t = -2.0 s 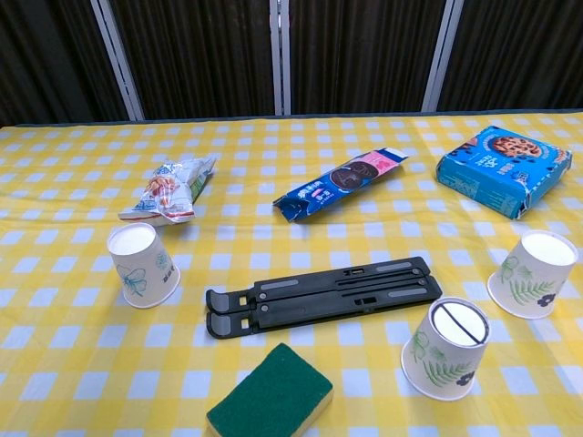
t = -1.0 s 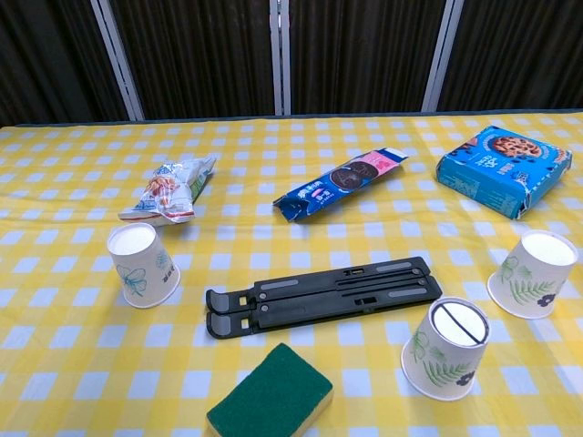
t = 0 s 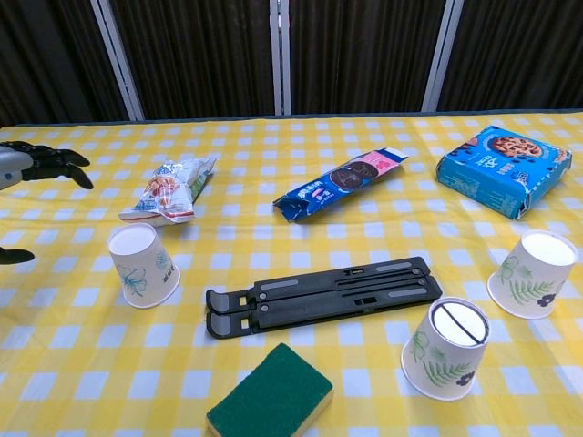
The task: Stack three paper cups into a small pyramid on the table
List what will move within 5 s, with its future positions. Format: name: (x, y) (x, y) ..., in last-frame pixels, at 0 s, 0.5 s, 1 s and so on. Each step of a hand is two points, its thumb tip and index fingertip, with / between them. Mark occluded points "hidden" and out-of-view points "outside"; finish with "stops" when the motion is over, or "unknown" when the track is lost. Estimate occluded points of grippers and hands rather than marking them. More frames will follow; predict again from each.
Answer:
paper cup with blue flower: (144, 265) (144, 265) (146, 263) (191, 248) (282, 254) (353, 301) (363, 341) (369, 347) stops
left robot hand: (33, 256)/(91, 188) (89, 265)/(138, 213) (115, 260)/(150, 223) (162, 243)/(193, 206) (252, 245)/(288, 208) (322, 290)/(363, 255) (335, 327)/(378, 295) (308, 330)/(376, 236) (167, 257)/(209, 143) (27, 246)/(60, 126) outside

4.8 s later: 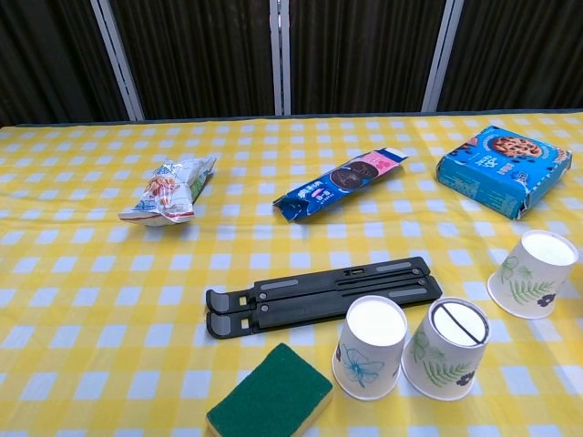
paper cup with green leaves: (533, 274) (533, 274) (524, 272) (497, 259) (410, 231) (361, 241) (392, 241) (425, 264) (440, 281) (440, 288) (433, 294)
right robot hand: outside (563, 269)/(514, 212) (552, 270)/(513, 223) (524, 260)/(492, 221) (440, 231)/(404, 188) (394, 238)/(352, 191) (427, 238)/(382, 193) (464, 263)/(411, 218) (479, 280)/(426, 237) (479, 287)/(425, 244) (471, 294)/(416, 251)

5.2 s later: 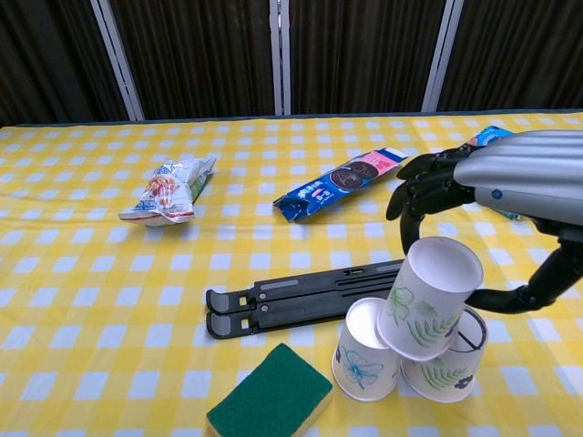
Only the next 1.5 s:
right robot hand: (466, 299)/(411, 255) (488, 291)/(393, 208) (580, 229)/(496, 137) outside

